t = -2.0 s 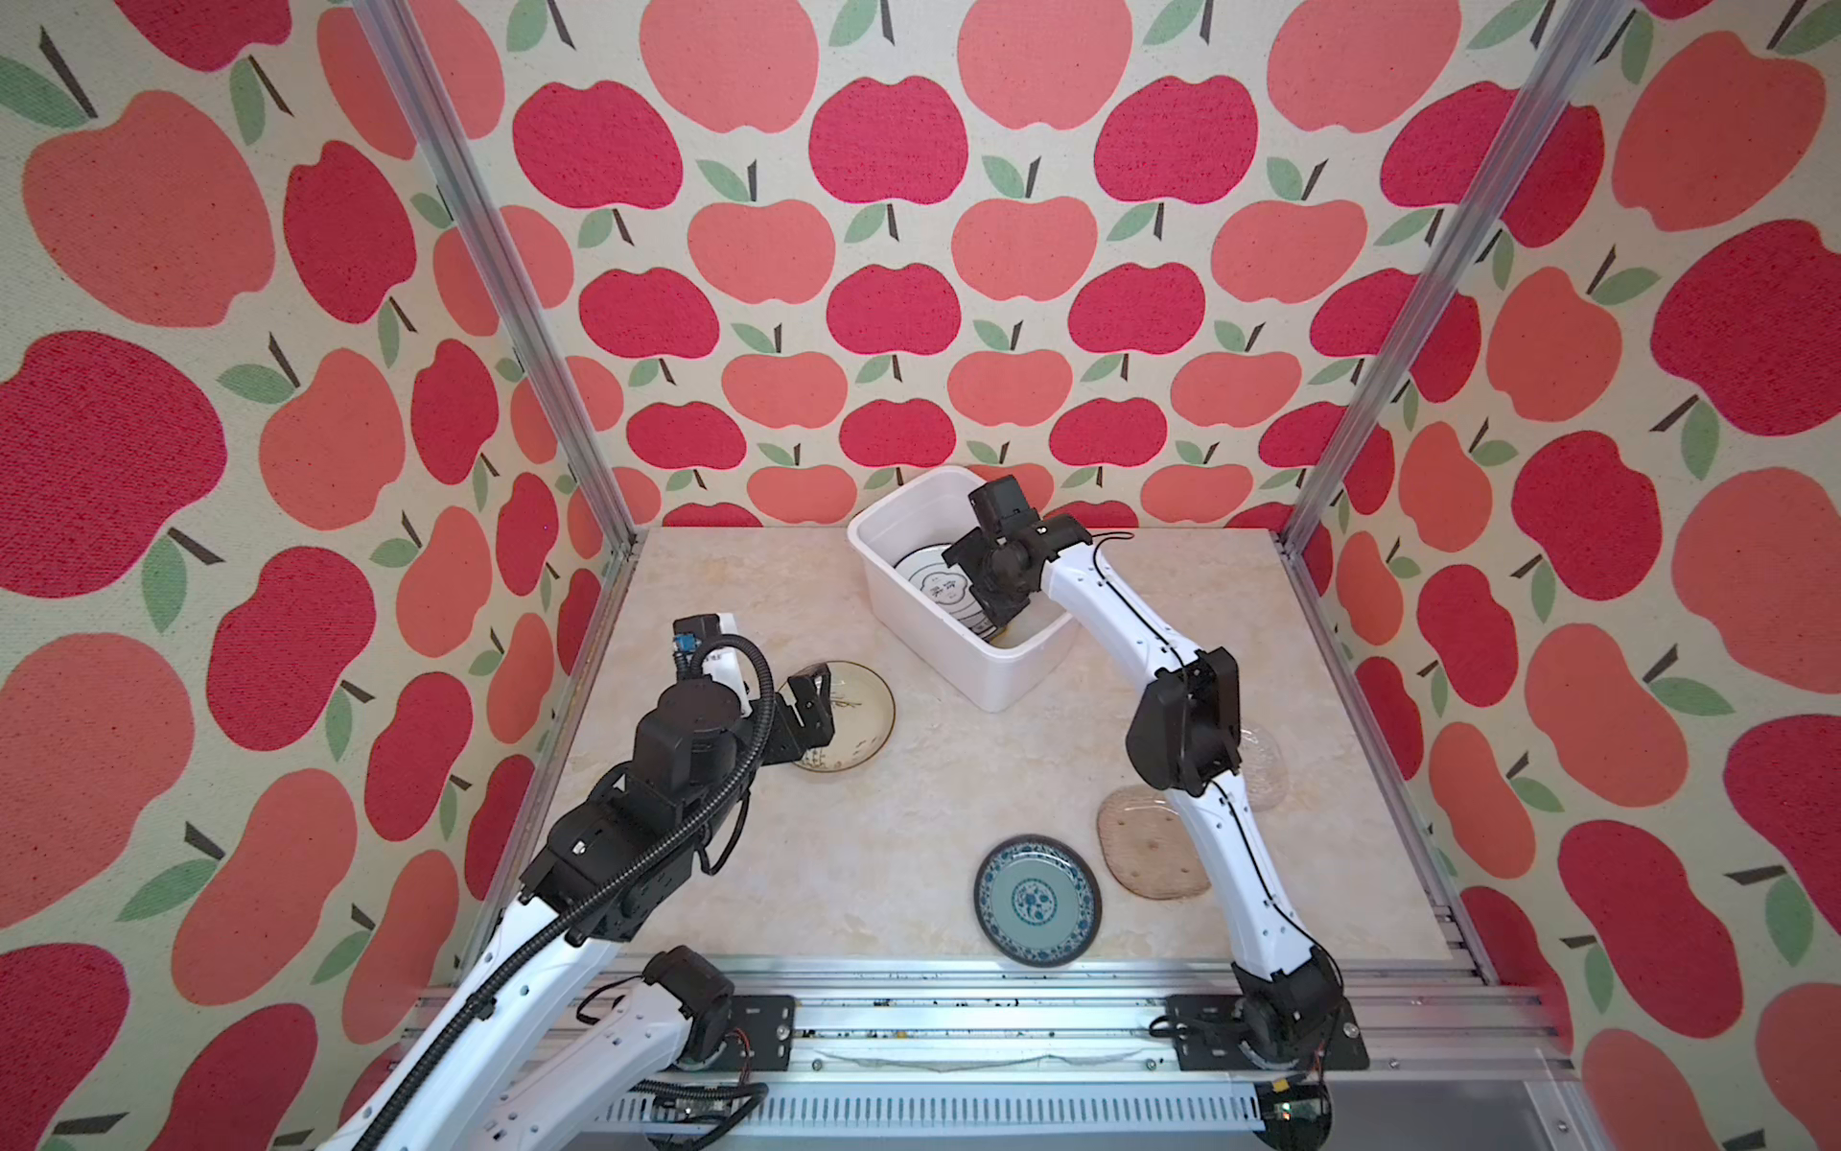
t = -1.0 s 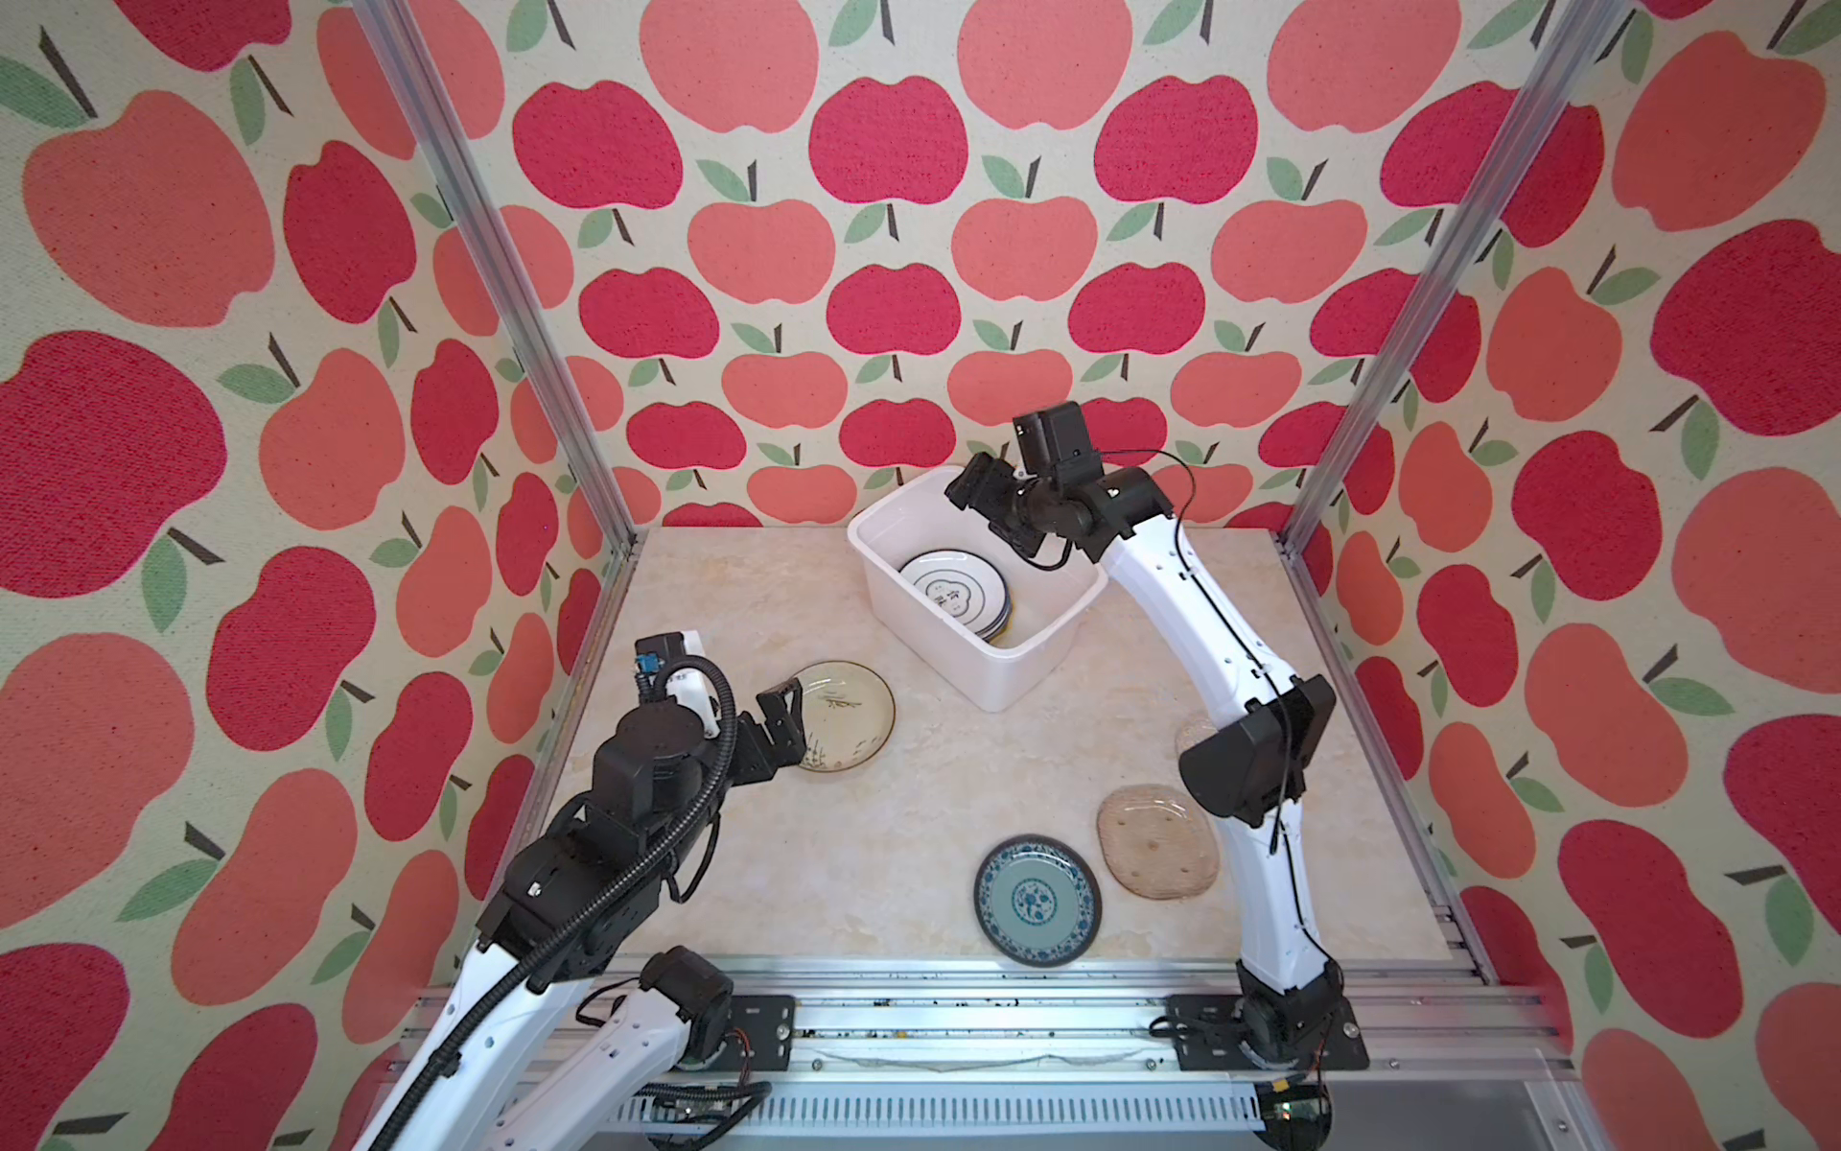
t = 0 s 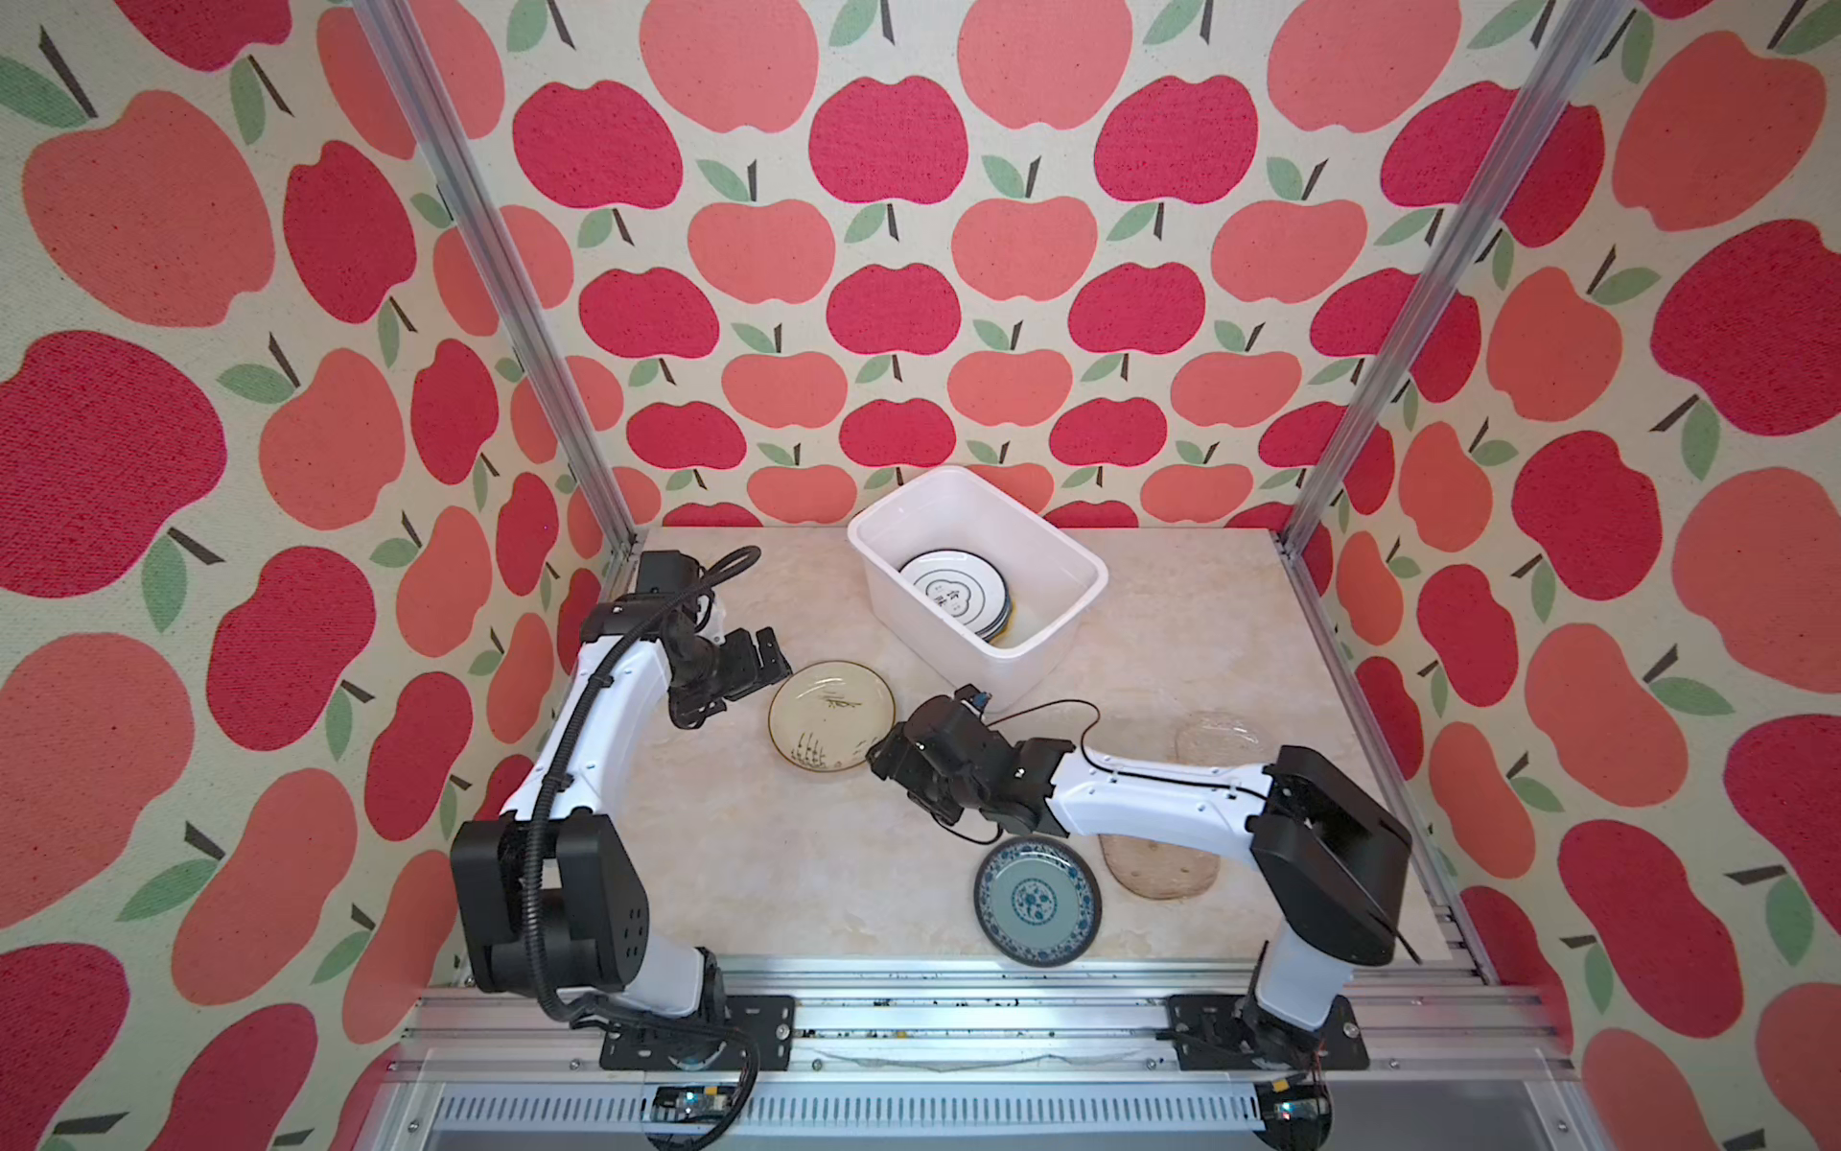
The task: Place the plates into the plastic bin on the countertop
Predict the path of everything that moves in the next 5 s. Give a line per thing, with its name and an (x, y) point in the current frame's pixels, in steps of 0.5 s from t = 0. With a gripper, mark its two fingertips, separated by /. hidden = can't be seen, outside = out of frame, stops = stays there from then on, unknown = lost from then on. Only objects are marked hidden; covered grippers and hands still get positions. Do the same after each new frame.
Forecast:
cream plate: (831, 716) (831, 716) (831, 716) (831, 716) (833, 714) (834, 711) (844, 724) (849, 716) (924, 675) (1076, 637) (1121, 641)
left gripper: (788, 673)/(768, 630) (798, 659)/(774, 622) (789, 674)/(803, 641) (776, 693)/(827, 663) (773, 700)/(831, 671) (771, 705)/(831, 676) (765, 697)/(812, 664) (770, 629)/(767, 599) (839, 565)/(804, 534) (919, 570)/(899, 529) (907, 592)/(922, 562)
right gripper: (869, 757)/(918, 803) (852, 755)/(899, 803) (842, 749)/(887, 796) (838, 740)/(878, 784) (837, 737)/(871, 775) (840, 740)/(866, 765) (856, 753)/(872, 773) (866, 743)/(878, 760) (948, 702)/(960, 721) (1099, 670)/(1112, 690) (1143, 675)/(1156, 695)

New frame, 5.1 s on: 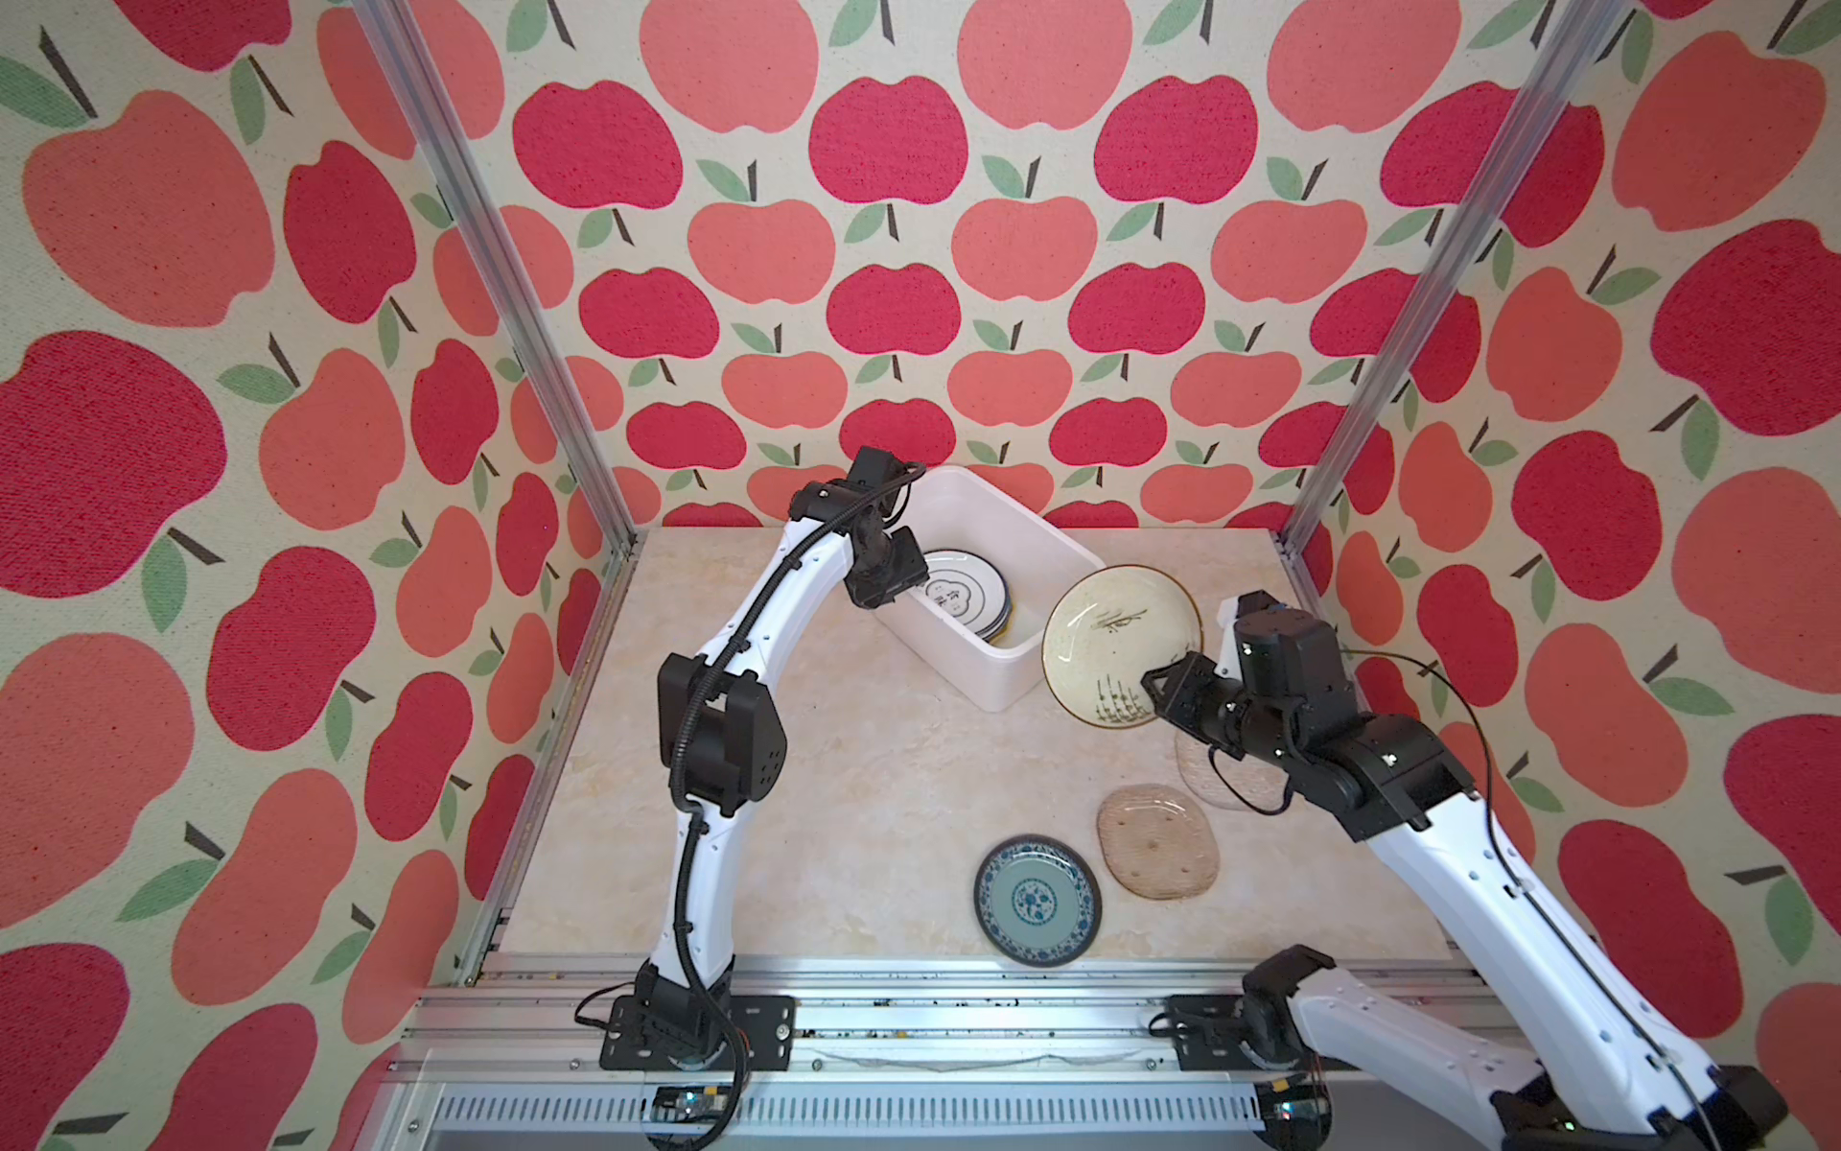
white plastic bin: (975, 584) (975, 587) (972, 627) (967, 679) stops
white plate with dark rim: (952, 596) (952, 599) (952, 639) (934, 693) stops
cream plate: (1122, 645) (1136, 647) (1148, 647) (1116, 641) (1037, 632) (982, 623) (953, 652) (942, 669) (933, 678) stops
left gripper: (897, 599)/(923, 573) (889, 601)/(918, 581) (883, 653)/(909, 630) (866, 724)/(895, 697) (868, 704)/(900, 661) (882, 674)/(876, 616) (860, 681)/(854, 626) stops
right gripper: (1145, 679)/(1156, 699) (1156, 682)/(1171, 702) (1165, 682)/(1179, 702) (1137, 675)/(1151, 695) (1060, 660)/(1074, 675) (1004, 652)/(1016, 667) (966, 678)/(977, 695) (953, 684)/(965, 704) (947, 687)/(959, 707) stops

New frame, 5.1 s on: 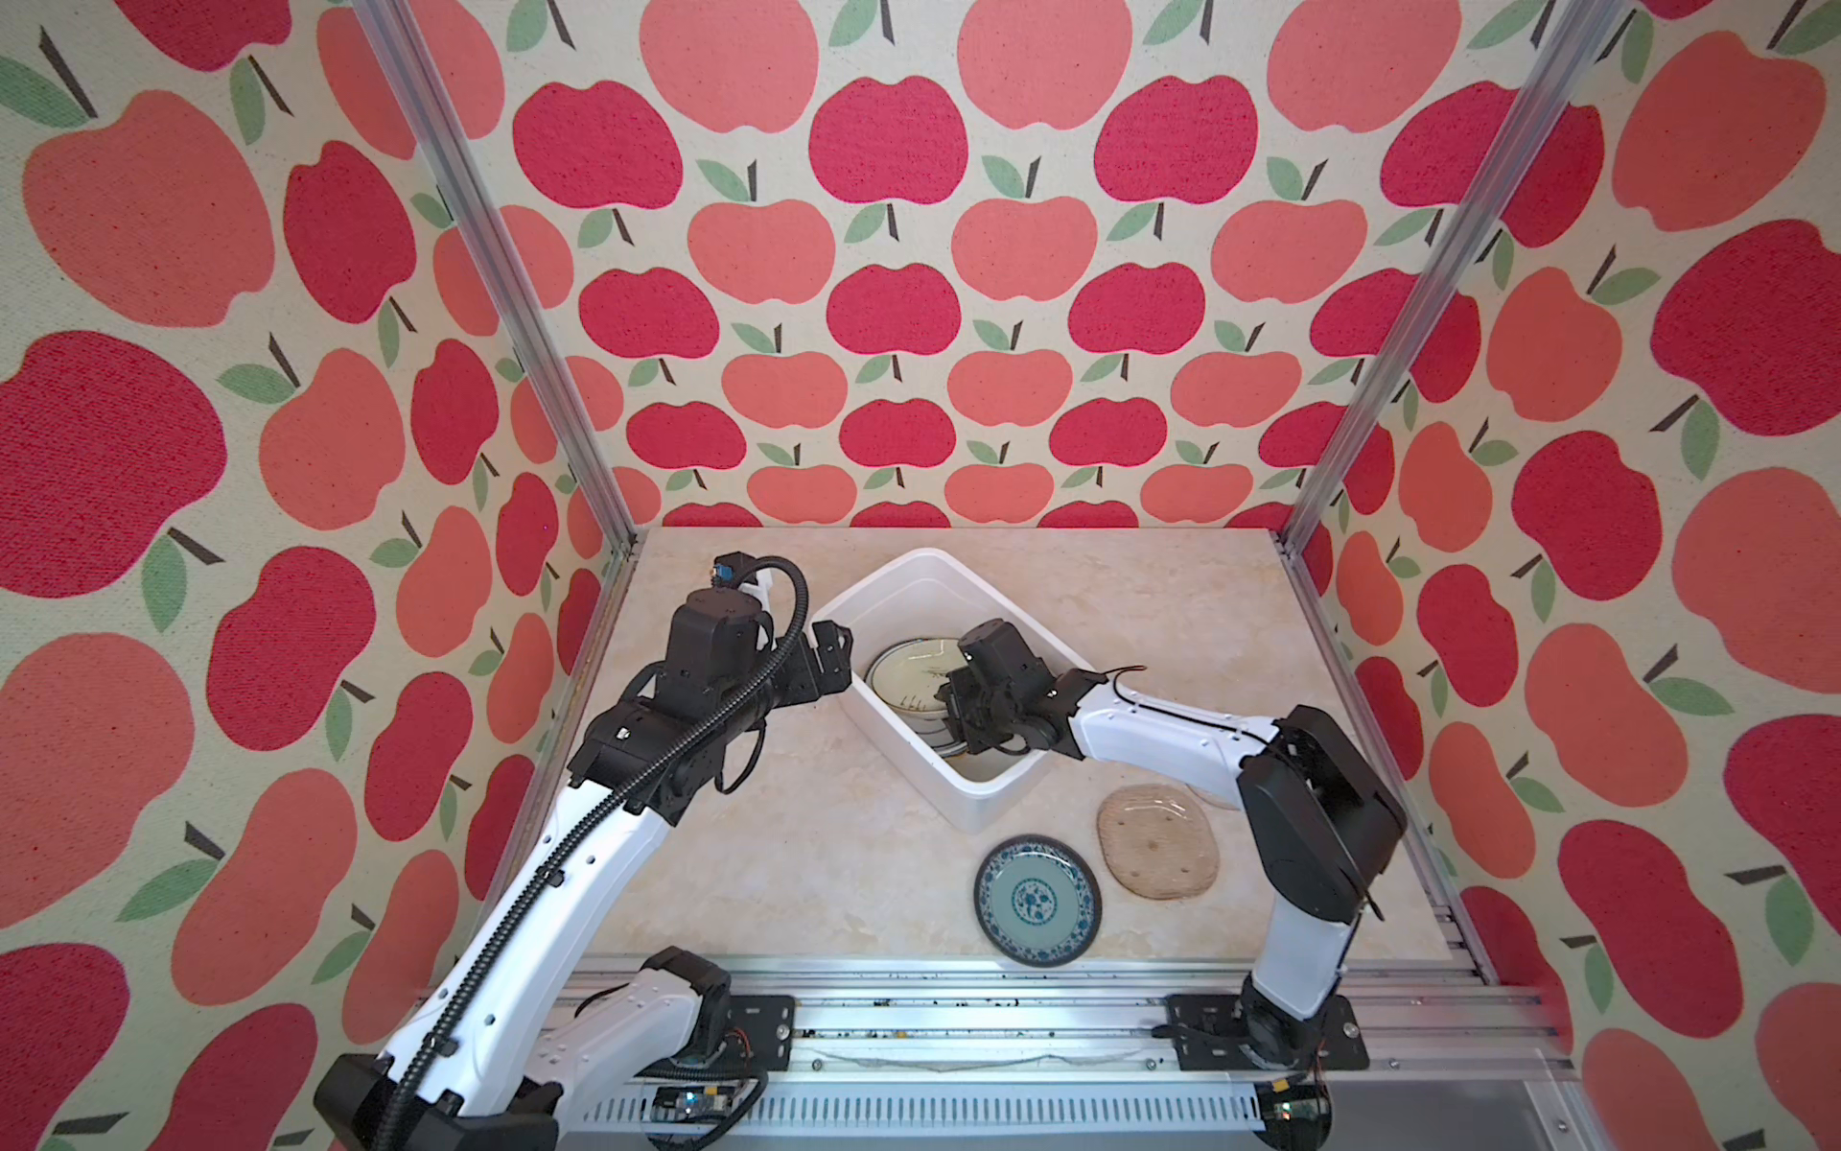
blue patterned plate: (1036, 901) (1036, 901) (1036, 901) (1036, 901) (1036, 901) (1036, 901) (1036, 901) (1036, 901) (1036, 901) (1003, 893) (981, 895)
left gripper: (849, 682)/(846, 624) (847, 681)/(844, 624) (841, 679)/(838, 624) (833, 682)/(830, 627) (834, 714)/(844, 659) (854, 788)/(903, 734) (897, 892)/(946, 857) (900, 918)/(941, 883) (911, 898)/(953, 868) (899, 885)/(942, 856) (873, 908)/(921, 870)
right gripper: (938, 691)/(949, 716) (929, 688)/(946, 738) (919, 667)/(946, 744) (915, 652)/(961, 725) (959, 634)/(1022, 704) (1030, 659)/(1067, 699) (1087, 846)/(1116, 875) (1076, 904)/(1136, 932) (1056, 898)/(1111, 935) (1025, 880)/(1075, 918) (1006, 870)/(1053, 908)

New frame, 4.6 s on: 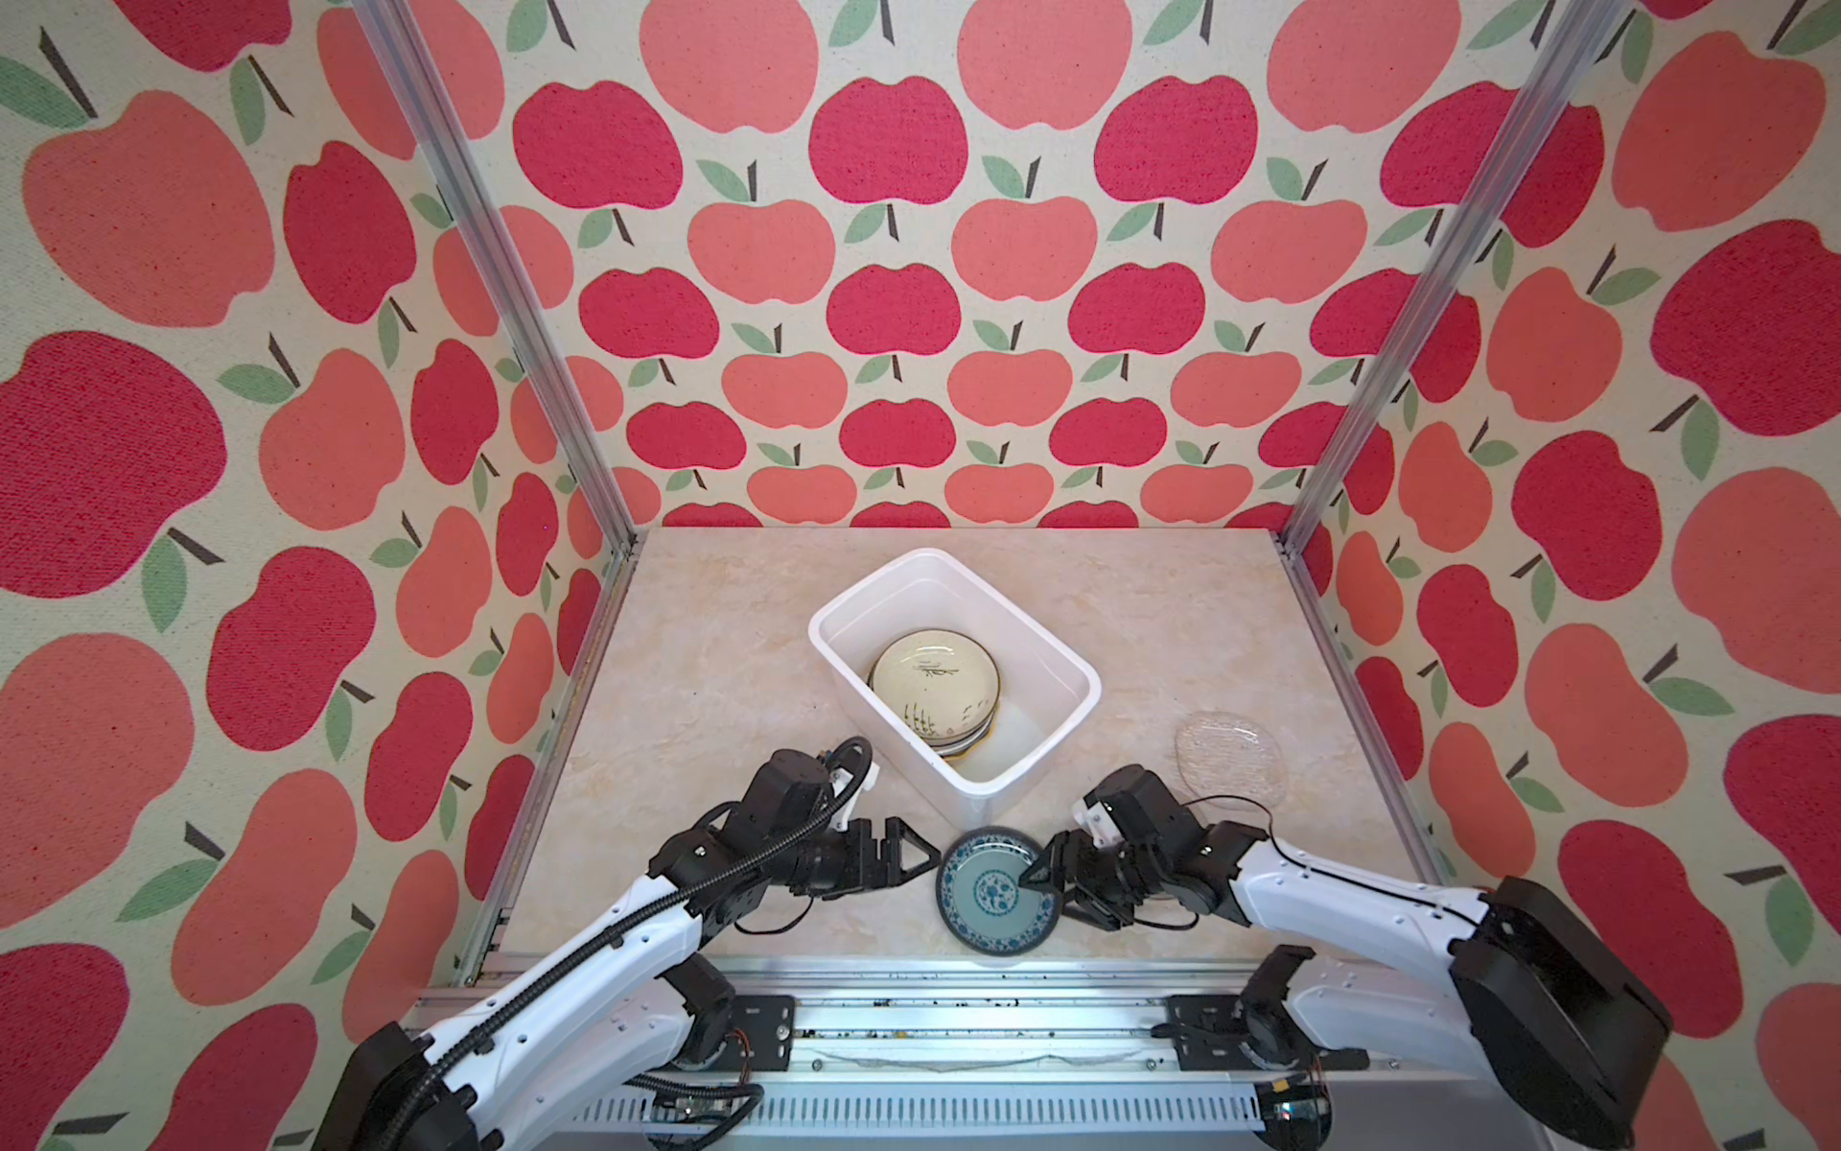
blue patterned plate: (998, 892) (978, 895) (960, 893) (948, 889) (941, 884) (955, 875) (1036, 927) (1001, 819) (957, 679) (930, 633) (928, 646)
left gripper: (897, 883)/(941, 855) (869, 912)/(918, 872) (882, 908)/(931, 869) (879, 901)/(935, 862) (878, 891)/(936, 855) (880, 872)/(926, 840) (869, 832)/(895, 794) (833, 786)/(845, 736) (820, 759)/(837, 697) (829, 756)/(856, 688) (836, 755)/(866, 687)
right gripper: (1021, 878)/(1070, 915) (1004, 869)/(1050, 906) (991, 871)/(1028, 902) (982, 875)/(1015, 900) (979, 877)/(1006, 896) (998, 875)/(1015, 889) (1082, 909)/(1096, 924) (1048, 800)/(1064, 812) (999, 681)/(1015, 695) (965, 642)/(978, 659) (958, 649)/(969, 668)

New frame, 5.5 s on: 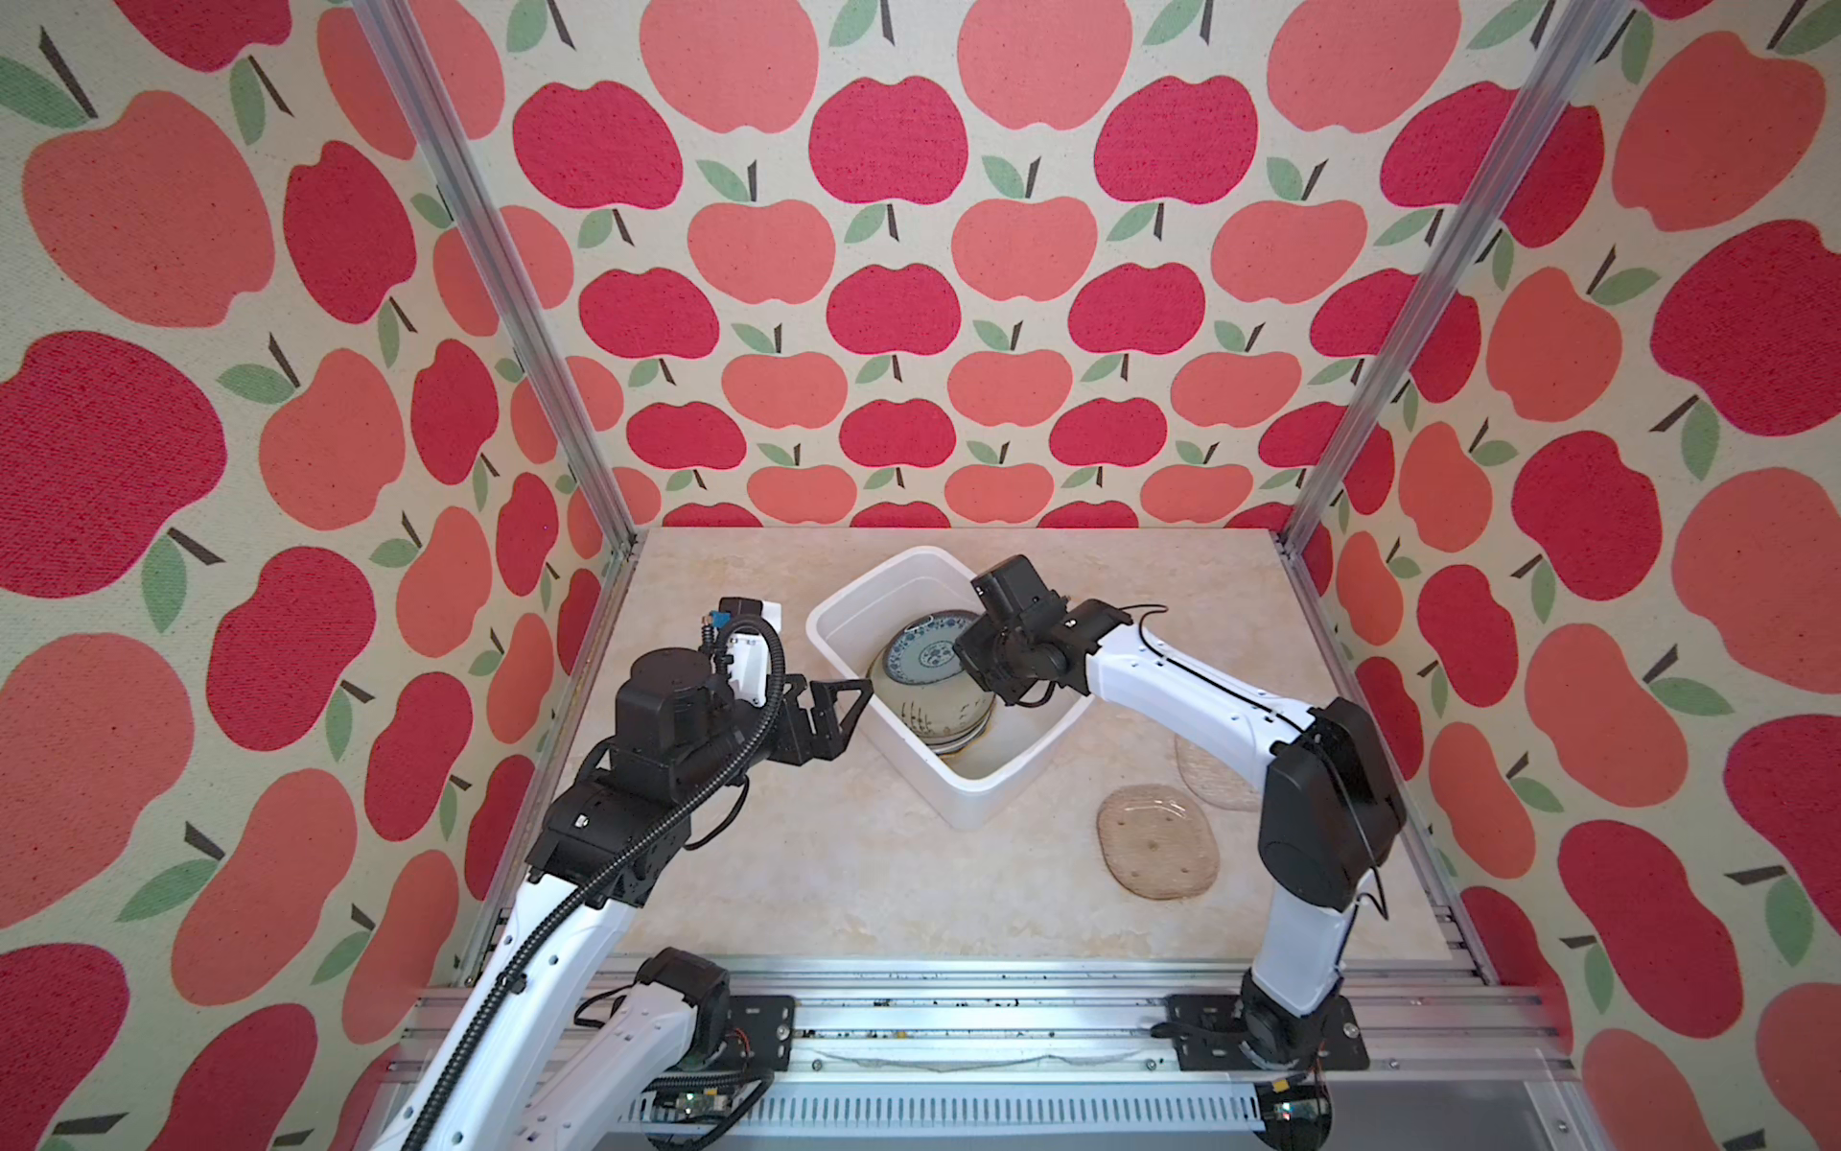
blue patterned plate: (935, 647) (932, 650) (932, 670) stops
left gripper: (840, 751)/(872, 685) (843, 751)/(874, 685) (840, 754)/(872, 688) (840, 756)/(872, 690) (840, 760)/(872, 691) (840, 762)/(872, 693) (840, 763)/(872, 693) (838, 763)/(869, 693) (837, 763)/(871, 693) (839, 763)/(872, 693) (900, 775)/(946, 716)
right gripper: (958, 647)/(969, 668) (946, 653)/(961, 673) (938, 676)/(952, 696) (942, 681)/(957, 701) (939, 677)/(958, 707) (931, 669)/(958, 717) (920, 654)/(960, 717) (918, 648)/(963, 719) (920, 643)/(973, 717) (903, 615)/(970, 677) (1052, 635)/(1084, 678)

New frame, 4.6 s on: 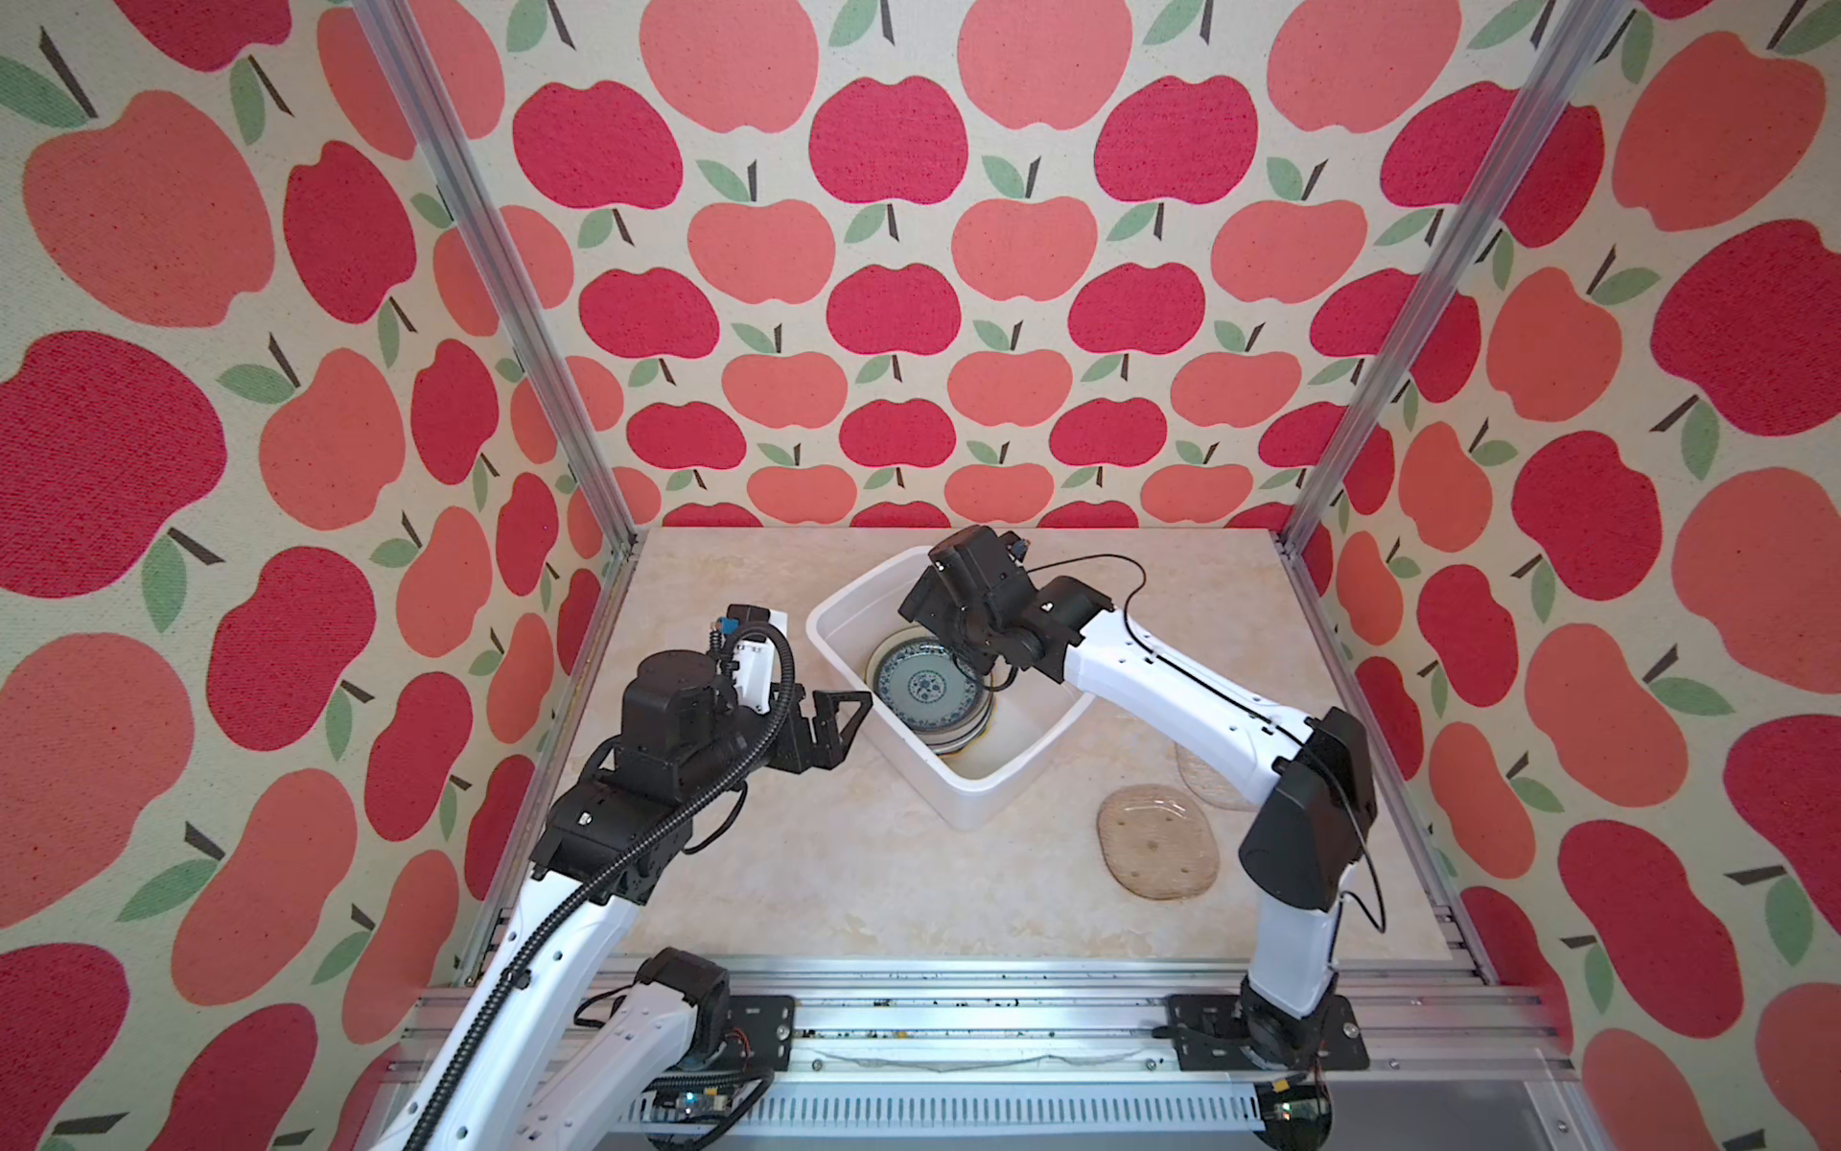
brown translucent plate: (1156, 840) (1156, 840) (1156, 840) (1156, 840) (1152, 839) (1119, 832) (1082, 832) (1060, 842) (1057, 844) (1065, 834) (1089, 837)
left gripper: (840, 763)/(872, 693) (909, 777)/(958, 719) (1005, 828)/(1064, 791) (1023, 844)/(1086, 811) (1015, 846)/(1085, 811) (1015, 846)/(1085, 811) (1015, 848)/(1085, 813) (1014, 849)/(1083, 816) (1012, 845)/(1079, 809) (1010, 839)/(1075, 794) (986, 800)/(1037, 740)
right gripper: (900, 610)/(969, 670) (1076, 639)/(1102, 679) (1170, 763)/(1221, 810) (1181, 798)/(1233, 847) (1170, 824)/(1226, 862) (1139, 829)/(1188, 855) (1108, 834)/(1149, 851) (1089, 827)/(1121, 841) (1094, 823)/(1117, 837) (1111, 823)/(1129, 835) (1143, 831)/(1158, 844)

